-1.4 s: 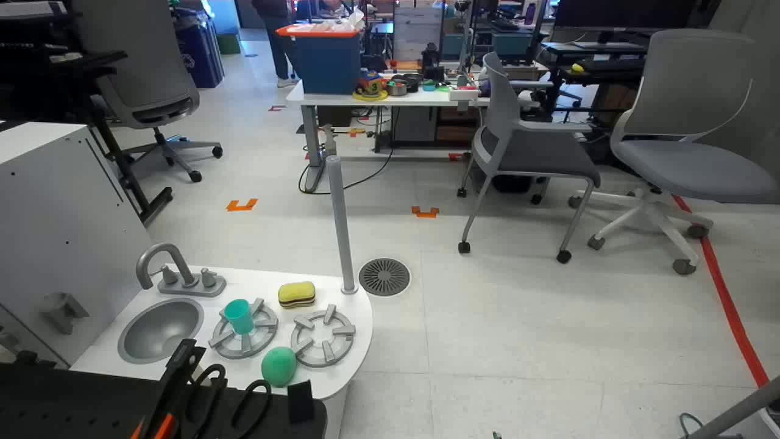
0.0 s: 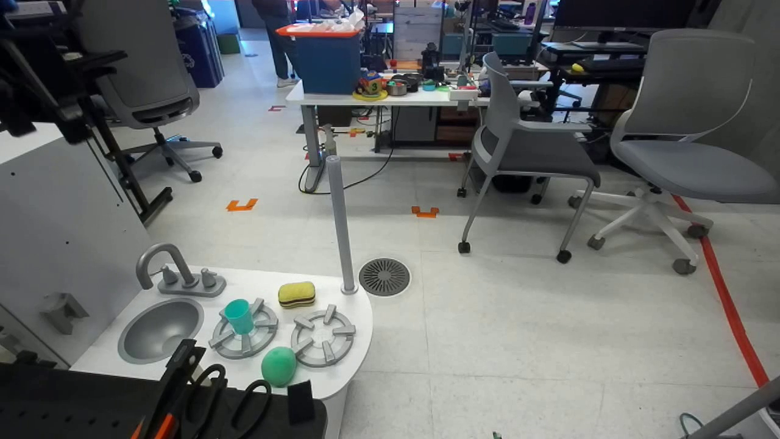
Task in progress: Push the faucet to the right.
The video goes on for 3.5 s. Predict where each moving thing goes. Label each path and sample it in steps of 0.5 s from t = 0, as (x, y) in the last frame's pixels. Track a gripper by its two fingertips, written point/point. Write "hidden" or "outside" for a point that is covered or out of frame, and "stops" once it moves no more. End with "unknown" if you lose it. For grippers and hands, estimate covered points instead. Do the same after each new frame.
gray toy faucet: (165, 263) (165, 263) (165, 263) (165, 263) (167, 265) (173, 264) (180, 264) (184, 263)
gripper: (84, 139)/(31, 133) (154, 211)/(115, 202) (166, 258)/(128, 253) (173, 273)/(134, 273) (185, 272)/(149, 272) (214, 279)/(183, 272) (263, 272)/(238, 263) unknown

